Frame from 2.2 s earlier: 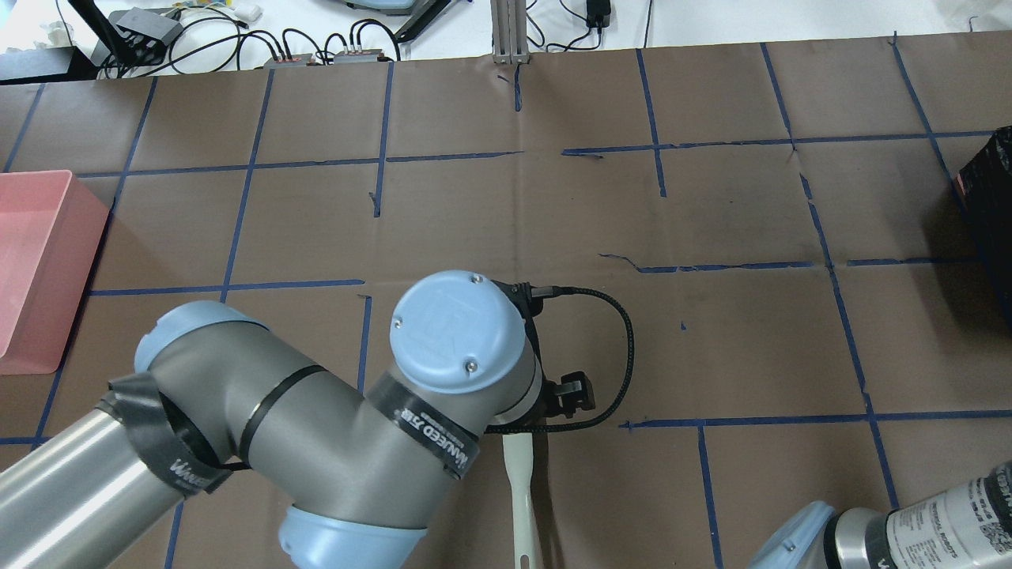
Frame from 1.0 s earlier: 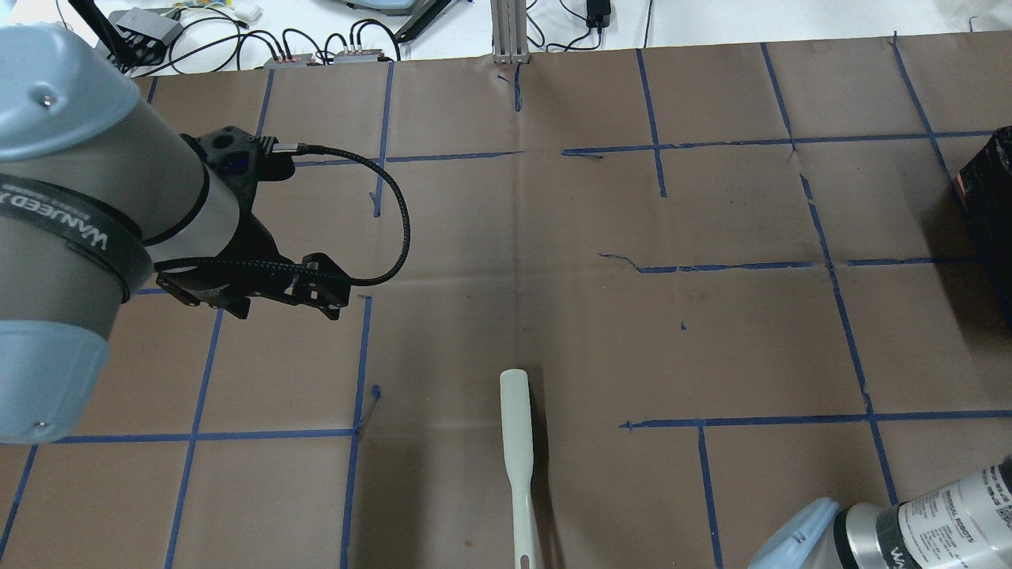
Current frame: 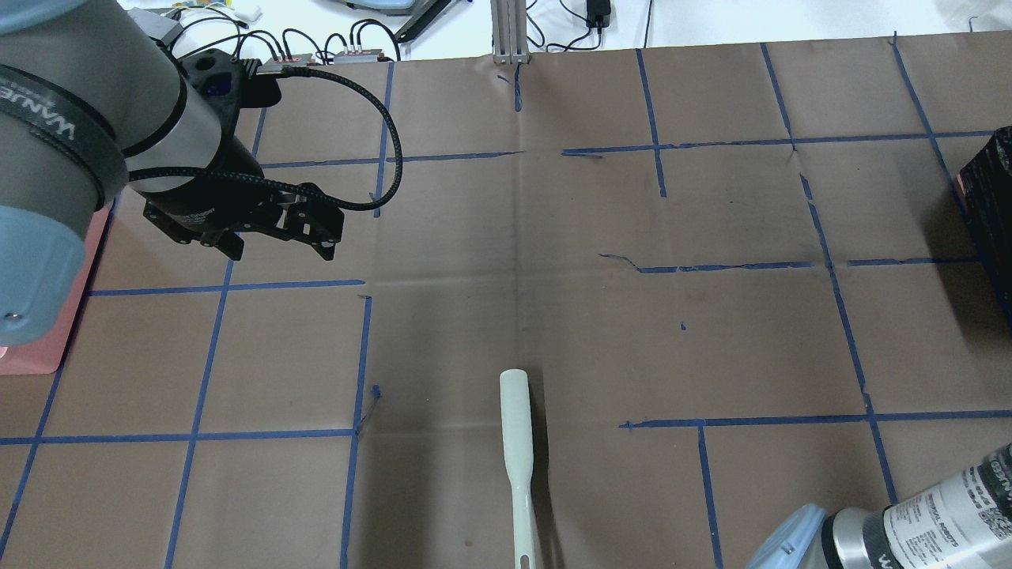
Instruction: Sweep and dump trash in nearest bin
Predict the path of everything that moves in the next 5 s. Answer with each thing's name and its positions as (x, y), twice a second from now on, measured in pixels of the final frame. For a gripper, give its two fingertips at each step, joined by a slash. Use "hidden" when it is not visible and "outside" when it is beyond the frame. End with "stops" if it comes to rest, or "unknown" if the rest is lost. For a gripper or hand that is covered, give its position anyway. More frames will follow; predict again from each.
robot's left gripper: (244, 253)/(328, 252) (247, 253)/(331, 253) (248, 254)/(331, 254) (250, 257)/(332, 256) (249, 230)/(330, 230) (251, 223)/(332, 221) (252, 230)/(333, 226) (252, 234)/(333, 230) (253, 236)/(335, 233) stops

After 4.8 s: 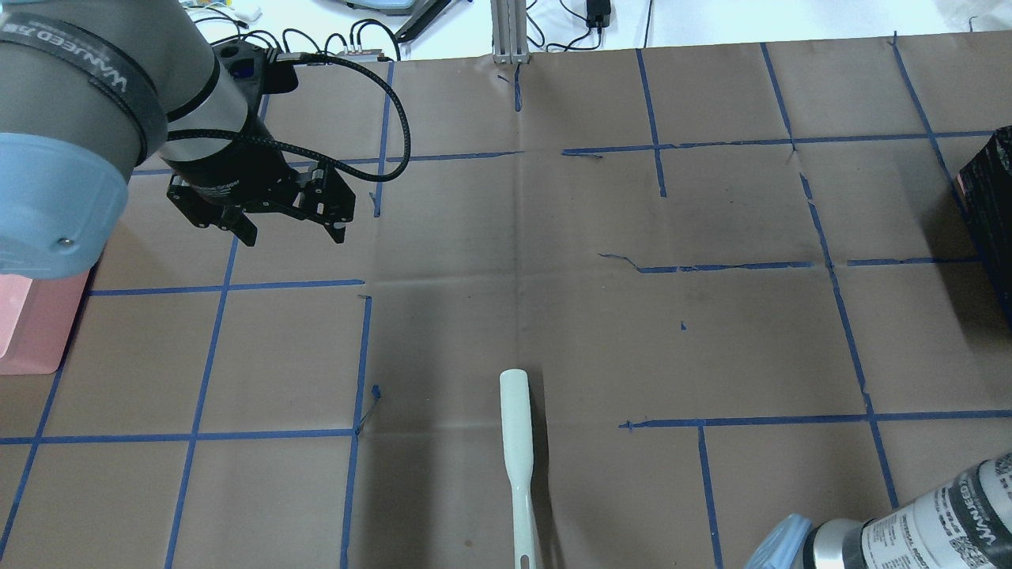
pale green dustpan: hidden hidden hidden hidden hidden hidden hidden hidden (964, 115) (877, 88) (776, 105)
robot's right gripper: outside outside outside outside outside outside outside outside outside (941, 140)/(958, 120) (788, 169)/(809, 155)

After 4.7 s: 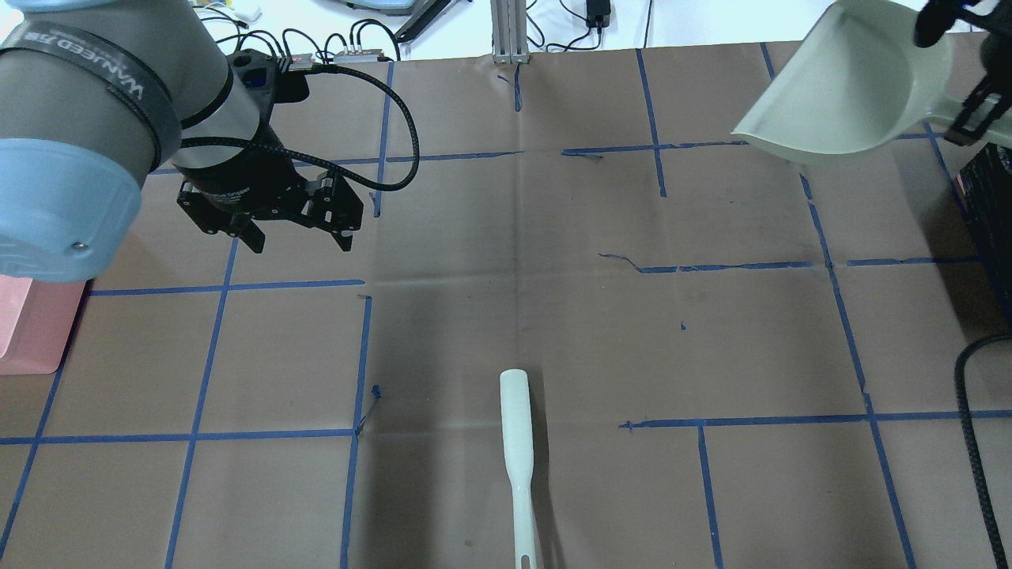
pale green dustpan: (857, 87) (736, 114) (609, 143) (520, 182) (502, 203) (505, 205) (508, 202) stops
robot's right gripper: (886, 149)/(905, 131) (744, 179)/(766, 168) (619, 202)/(641, 194) (529, 232)/(550, 227) (509, 252)/(530, 250) (509, 253)/(528, 251) (510, 248)/(530, 246) (511, 245)/(531, 243) (499, 237)/(545, 233) (502, 222)/(561, 218) (545, 209)/(610, 203)

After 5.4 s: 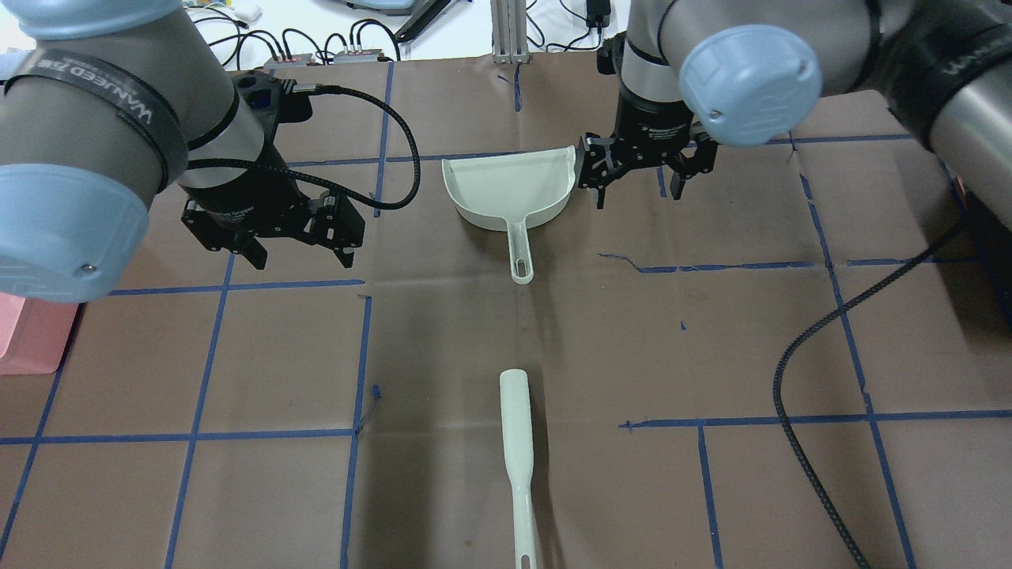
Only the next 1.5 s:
robot's left gripper: (267, 263)/(347, 261) (271, 258)/(350, 254) (281, 243)/(359, 238) (254, 225)/(334, 226)
robot's right gripper: (604, 204)/(674, 196) (688, 195)/(766, 190) (702, 209)/(785, 206) (702, 211)/(786, 207)

